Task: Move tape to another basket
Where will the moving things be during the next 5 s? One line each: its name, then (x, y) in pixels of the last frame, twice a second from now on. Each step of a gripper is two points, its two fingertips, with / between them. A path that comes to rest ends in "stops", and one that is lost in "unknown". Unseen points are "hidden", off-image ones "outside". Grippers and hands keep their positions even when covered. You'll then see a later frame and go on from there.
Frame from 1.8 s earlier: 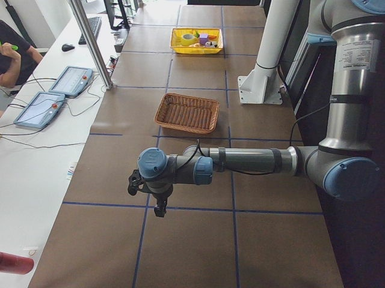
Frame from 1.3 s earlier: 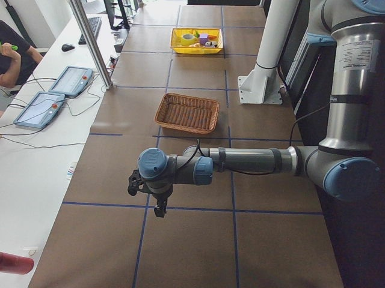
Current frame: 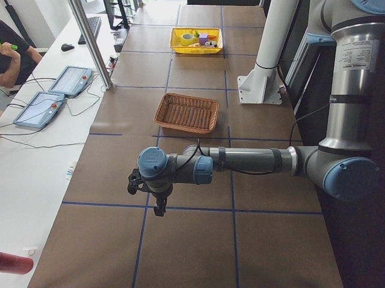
yellow tape roll: (188, 40) (188, 40) (188, 40) (188, 40) (188, 40) (188, 40) (188, 40) (188, 39) (187, 39) (185, 35) (184, 32)
left gripper: (159, 216)/(160, 212) (159, 216)/(161, 213) (160, 217)/(161, 213) (160, 217)/(162, 213) (161, 217)/(162, 213) (161, 217)/(162, 213) (161, 216)/(162, 213) (161, 216)/(162, 213) (161, 217)/(163, 213) (161, 216)/(162, 213) (160, 205)/(161, 201)
right gripper: outside outside (184, 20)/(184, 19) (185, 26)/(185, 24) (186, 32)/(186, 30) (187, 36)/(187, 34) (187, 37)/(187, 35) (187, 38)/(187, 36) (187, 37)/(187, 35) (186, 32)/(186, 30) (185, 29)/(185, 27)

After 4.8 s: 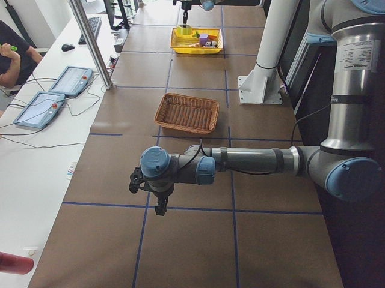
yellow tape roll: (184, 31) (184, 33) (184, 35) (190, 38) (198, 42) (206, 45) (213, 45) (218, 45) stops
left gripper: (160, 215)/(161, 212) (159, 191)/(160, 187) (158, 166)/(159, 163) (165, 132)/(166, 130) (176, 96)/(176, 93) (186, 59)/(185, 57) (196, 47)/(195, 45) (205, 40)/(204, 38) (209, 40)/(208, 37) (213, 40)/(212, 36) (216, 40)/(215, 35)
right gripper: (185, 28)/(185, 26) (186, 30)/(186, 28) (187, 32)/(187, 30) (192, 35)/(192, 32) (198, 37)/(198, 34) (204, 39)/(204, 36) (211, 39)/(211, 36) (216, 40)/(216, 37) stops

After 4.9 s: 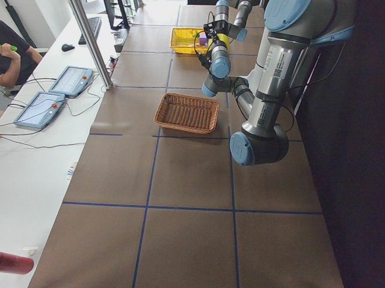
yellow tape roll: (220, 44) (221, 44) (222, 44) hidden hidden hidden hidden hidden (196, 110) (195, 112) (194, 115)
left gripper: (216, 40)/(215, 35) (216, 39)/(216, 36) (217, 39)/(216, 36) (213, 46)/(212, 43) (206, 54)/(206, 51) (200, 63)/(200, 60) (197, 77)/(197, 74) (197, 94)/(197, 91) (196, 110)/(196, 107) (192, 110)/(192, 107) (188, 110)/(188, 107)
right gripper: (217, 39)/(217, 36) (216, 40)/(216, 36) (215, 41)/(215, 37) (208, 41)/(207, 37) (198, 41)/(197, 38) (189, 41)/(188, 39) (184, 35)/(183, 33) (182, 25)/(182, 23) (180, 16)/(180, 14) outside outside

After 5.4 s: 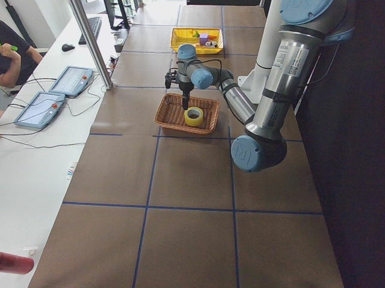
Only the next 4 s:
left gripper: (185, 110)/(186, 107) (175, 131)/(176, 128) (170, 172)/(171, 168) (168, 200)/(170, 197) (171, 216)/(172, 212) (176, 225)/(177, 221) stops

